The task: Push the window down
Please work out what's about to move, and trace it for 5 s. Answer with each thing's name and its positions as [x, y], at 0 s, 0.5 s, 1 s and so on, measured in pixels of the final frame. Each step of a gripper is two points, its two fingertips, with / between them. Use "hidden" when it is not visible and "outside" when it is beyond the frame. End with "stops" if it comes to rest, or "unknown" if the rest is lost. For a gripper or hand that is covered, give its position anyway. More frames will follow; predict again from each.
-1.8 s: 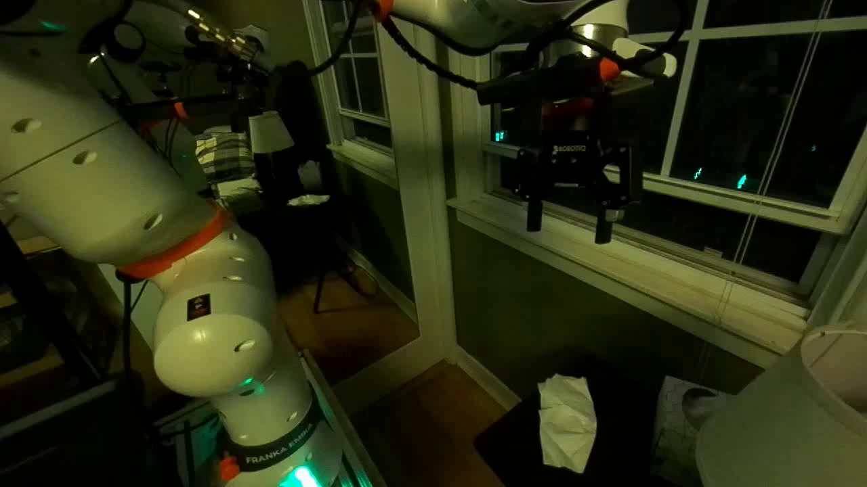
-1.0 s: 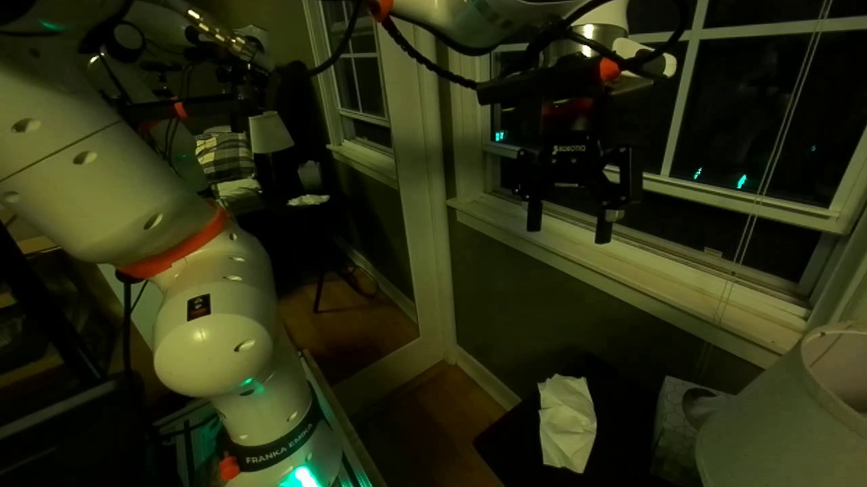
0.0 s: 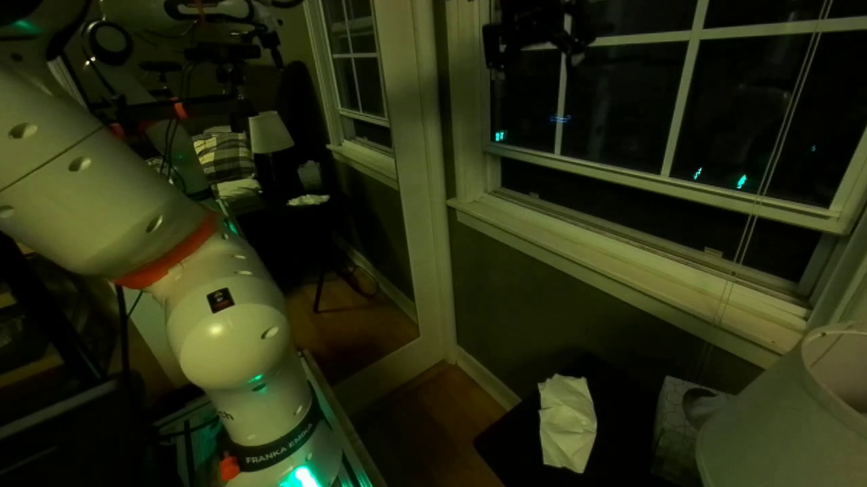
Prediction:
white-framed window sash: [664, 84] [664, 84] [664, 84] [664, 84] [664, 84] [664, 84] [664, 84] [664, 84] [664, 86] [662, 93] [657, 114]
gripper: [574, 85]/[519, 95] outside outside outside outside outside outside outside outside outside outside

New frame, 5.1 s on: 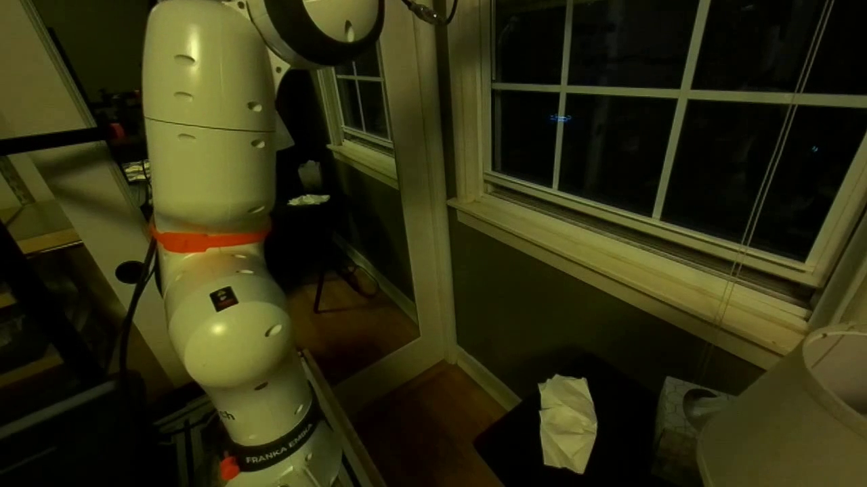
gripper: outside outside outside outside/[629, 9] outside/[624, 15] outside outside outside outside stops

